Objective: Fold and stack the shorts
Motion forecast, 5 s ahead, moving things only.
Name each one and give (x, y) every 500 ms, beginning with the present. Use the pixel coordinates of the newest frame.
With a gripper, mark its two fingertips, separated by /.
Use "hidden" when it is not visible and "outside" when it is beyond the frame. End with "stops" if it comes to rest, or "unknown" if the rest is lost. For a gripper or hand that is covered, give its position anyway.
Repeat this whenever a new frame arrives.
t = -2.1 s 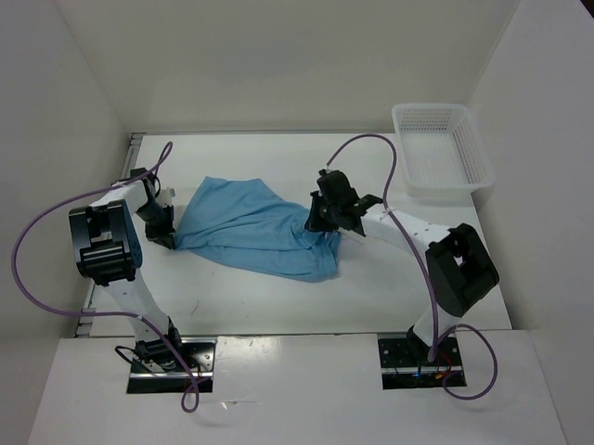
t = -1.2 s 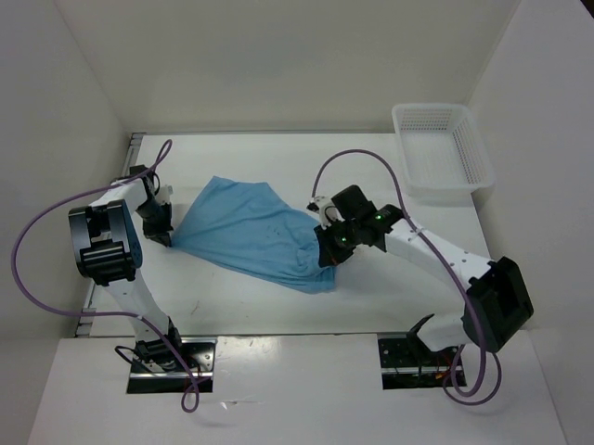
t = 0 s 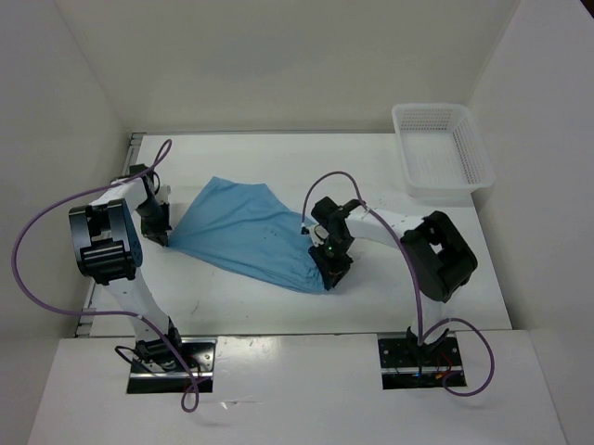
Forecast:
light blue shorts: (250, 235) (252, 236) (252, 236) (253, 237) (257, 231) (263, 214) stops
robot's left gripper: (166, 245)/(166, 245) (164, 246)/(174, 244) (177, 188)/(191, 187) (200, 192)/(213, 192) (202, 192)/(202, 192) (196, 193)/(196, 193) stops
robot's right gripper: (327, 288)/(332, 286) (336, 243)/(360, 234) (329, 230)/(356, 231) (327, 233)/(347, 236) (339, 222)/(339, 222) (330, 179)/(350, 180) (342, 208)/(360, 215) (338, 216)/(350, 223) (346, 221)/(347, 221) (350, 220)/(351, 220) (338, 230)/(350, 235)

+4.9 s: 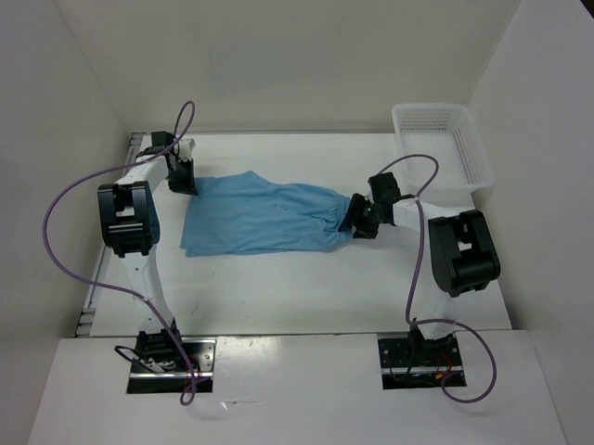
light blue shorts: (261, 216) (261, 216) (268, 217) (280, 218) (283, 218) (290, 216) (271, 215) (259, 216) stops
robot's left gripper: (195, 194)/(196, 194) (194, 194)/(196, 194) (190, 198)/(200, 197) (198, 206)/(209, 204) (197, 205)/(209, 204) (217, 218)/(229, 219) (218, 213)/(224, 213) (223, 211)/(223, 211) (223, 211)/(223, 211) (198, 204)/(212, 203) (203, 175)/(215, 175)
robot's right gripper: (339, 230)/(352, 236) (341, 232)/(341, 232) (355, 220)/(355, 220) (371, 222)/(371, 222) (374, 220)/(374, 220) (376, 211)/(376, 211) (296, 188)/(296, 188) (253, 200)/(253, 200) (240, 214)/(240, 213) (210, 235)/(222, 221) (261, 209)/(279, 196)

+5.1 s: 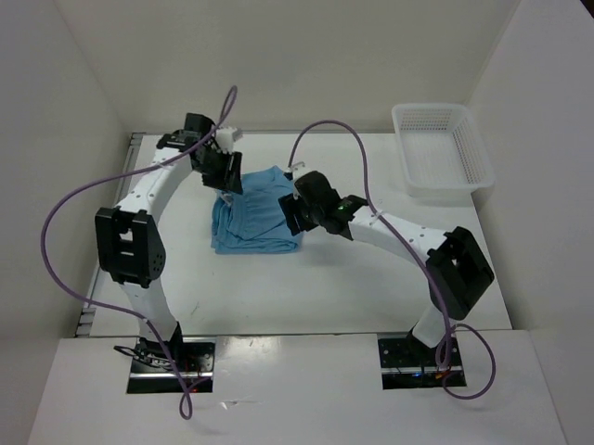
light blue shorts: (256, 213) (254, 213) (253, 213) (253, 213) (254, 214) (254, 214) (254, 214) (254, 214) (253, 215) (254, 219) (273, 221)
robot's left gripper: (229, 190)/(241, 192) (230, 221)/(243, 224) (232, 225)/(232, 225) (213, 208)/(213, 208) (220, 223)/(231, 222) (228, 242)/(228, 242) (223, 241)/(233, 241) (211, 193)/(227, 194) (218, 204)/(228, 204) (225, 207)/(225, 207) (247, 204)/(247, 204)
robot's right gripper: (288, 224)/(306, 215) (285, 244)/(303, 237) (294, 247)/(294, 247) (296, 248)/(296, 248) (292, 251)/(306, 244) (300, 249)/(301, 249) (292, 257)/(308, 248) (298, 212)/(313, 211) (294, 238)/(307, 239) (293, 242)/(293, 242) (317, 249)/(317, 249)

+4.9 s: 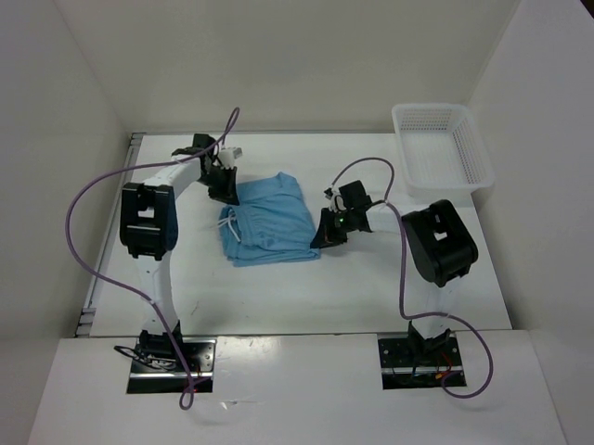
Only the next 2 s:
light blue shorts: (268, 222) (286, 220) stops
robot's left gripper: (239, 205)/(239, 205) (258, 190)/(262, 191) (229, 179)/(249, 182) (135, 172)/(164, 169) (121, 182)/(150, 176)
robot's right gripper: (312, 247)/(312, 247) (324, 248)/(338, 250) (341, 214)/(369, 214) (386, 184)/(418, 188) (394, 187)/(427, 191)

